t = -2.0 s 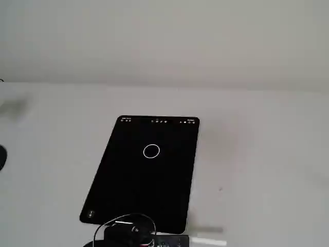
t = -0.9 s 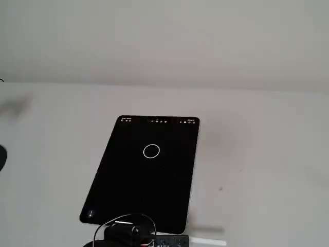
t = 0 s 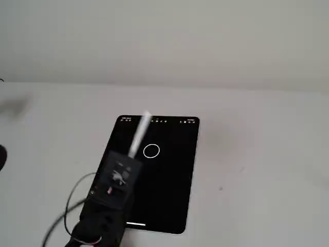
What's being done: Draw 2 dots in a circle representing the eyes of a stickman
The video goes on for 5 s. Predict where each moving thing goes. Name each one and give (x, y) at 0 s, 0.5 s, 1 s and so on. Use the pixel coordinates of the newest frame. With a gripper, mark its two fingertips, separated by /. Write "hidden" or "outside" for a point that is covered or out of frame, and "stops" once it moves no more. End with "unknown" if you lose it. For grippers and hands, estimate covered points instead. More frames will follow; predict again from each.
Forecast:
white stylus: (133, 152) (143, 118) (147, 116) (148, 115) (148, 116) (148, 117) (148, 117) (148, 117) (152, 114) (154, 114) (155, 116)
black robot gripper: (120, 178)/(127, 181) (140, 139)/(148, 139) (145, 136)/(153, 135) (145, 135)/(154, 135) (145, 136)/(154, 136) (145, 138)/(154, 137) (145, 138)/(153, 137) (145, 138)/(154, 137) (148, 135)/(156, 135) (150, 134)/(157, 135) (151, 137)/(158, 137)

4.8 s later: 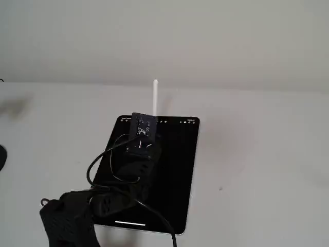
white stylus: (155, 115) (155, 117) (155, 117) (155, 117) (167, 113) (188, 101) (159, 155) (158, 185) (157, 178) (159, 174) (164, 175)
black robot gripper: (151, 136)/(158, 136) (151, 138)/(158, 138) (151, 138)/(158, 138) (151, 138)/(158, 138) (154, 132)/(161, 135) (160, 108)/(163, 115) (123, 155)/(124, 165) (124, 186)/(127, 196) (130, 192)/(135, 199) (138, 195)/(144, 200) (145, 195)/(152, 200)

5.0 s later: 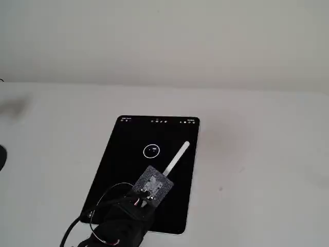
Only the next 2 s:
white stylus: (164, 175) (164, 175) (163, 174) (163, 174) (166, 186)
black robot gripper: (145, 195)/(152, 200) (148, 195)/(156, 200) (149, 196)/(157, 199) (148, 195)/(155, 199) (137, 197)/(142, 204)

